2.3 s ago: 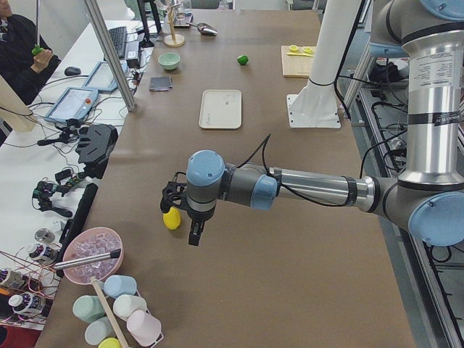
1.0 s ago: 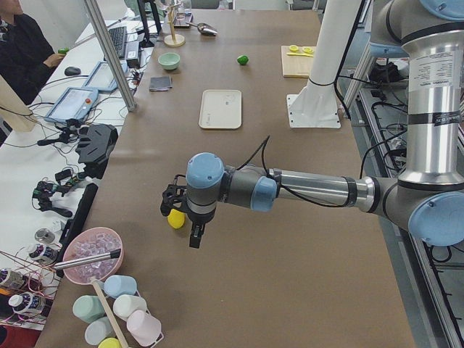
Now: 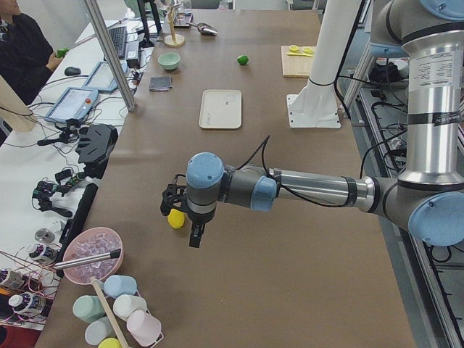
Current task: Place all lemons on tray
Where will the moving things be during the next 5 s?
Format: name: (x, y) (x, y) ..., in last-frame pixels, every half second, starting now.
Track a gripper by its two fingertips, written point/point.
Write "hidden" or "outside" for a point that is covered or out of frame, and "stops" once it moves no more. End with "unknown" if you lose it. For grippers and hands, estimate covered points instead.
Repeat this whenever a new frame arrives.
robot's left gripper: (196, 243)/(202, 217) (195, 242)/(202, 216) (195, 241)/(202, 216) (195, 241)/(202, 216) (194, 239)/(201, 213) (191, 227)/(200, 203) (177, 218)/(189, 196) (176, 222)/(185, 200) (176, 222)/(183, 199) stops
robot's right gripper: outside outside outside outside outside (227, 5)/outside (222, 20)/(217, 16) (222, 38)/(219, 34) (231, 50)/(228, 45) (237, 56)/(236, 51) (239, 59)/(238, 53)

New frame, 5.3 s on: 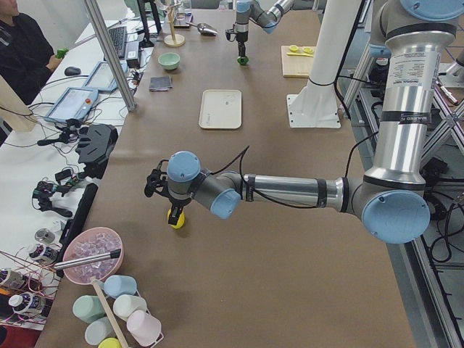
yellow lemon: (176, 217) (176, 217) (176, 217) (176, 217) (176, 217) (176, 217) (176, 217) (176, 217) (176, 217) (175, 210) (170, 192)
green lime: (243, 60) (241, 59) (239, 57) (235, 59) (233, 65) (231, 70) (231, 77) (232, 81) (233, 84) (234, 87) (232, 92)
robot's left gripper: (175, 220)/(183, 197) (174, 220)/(184, 199) (175, 213)/(186, 194) (163, 213)/(179, 199) (164, 217)/(183, 206) (166, 211)/(185, 201) (165, 211)/(183, 201) (165, 216)/(184, 206) (167, 222)/(185, 212) (168, 219)/(183, 210) (164, 195)/(178, 186)
robot's right gripper: (240, 61)/(238, 55) (239, 60)/(238, 57) (235, 57)/(234, 55) (231, 58)/(230, 56) (227, 64)/(228, 62) (225, 70)/(226, 68) (227, 77)/(227, 74) (227, 81)/(228, 79) (228, 84)/(229, 81) (228, 87)/(229, 84) (228, 94)/(229, 91)

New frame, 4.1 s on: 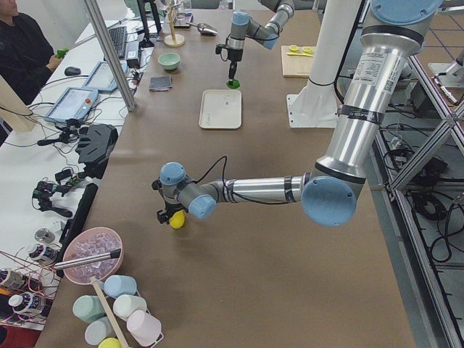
yellow lemon: (176, 217) (174, 208) (169, 187) (166, 169) (175, 155) (190, 134) (206, 114) (216, 113) (219, 114) stops
green lime: (233, 84) (234, 88) (232, 93) (228, 96) (223, 96) hidden hidden hidden hidden hidden hidden
robot's left gripper: (168, 222)/(185, 212) (167, 215)/(182, 206) (162, 191)/(176, 181) (158, 175)/(172, 165) (167, 162)/(178, 151) (186, 139)/(193, 128) (206, 121)/(209, 110) (217, 119)/(218, 108) (217, 120)/(218, 108) (213, 121)/(217, 108) (198, 139)/(206, 126)
robot's right gripper: (228, 84)/(229, 81) (228, 88)/(229, 85) (228, 95)/(229, 91) (223, 96)/(224, 93) (217, 96)/(219, 92) (209, 88)/(213, 83) (206, 69)/(208, 64) (206, 57)/(207, 53) (206, 50)/(206, 45) (206, 38)/(207, 34) (215, 27)/(215, 22)

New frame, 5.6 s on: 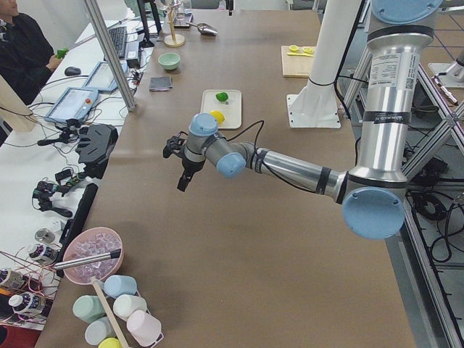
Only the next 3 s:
robot's left gripper: (182, 190)/(192, 173) (177, 223)/(188, 202) (181, 246)/(193, 222) (181, 249)/(192, 225) (180, 248)/(190, 224) stops
robot's right gripper: (228, 14)/(225, 8) (230, 8)/(228, 3) (230, 4)/outside (231, 1)/outside stops

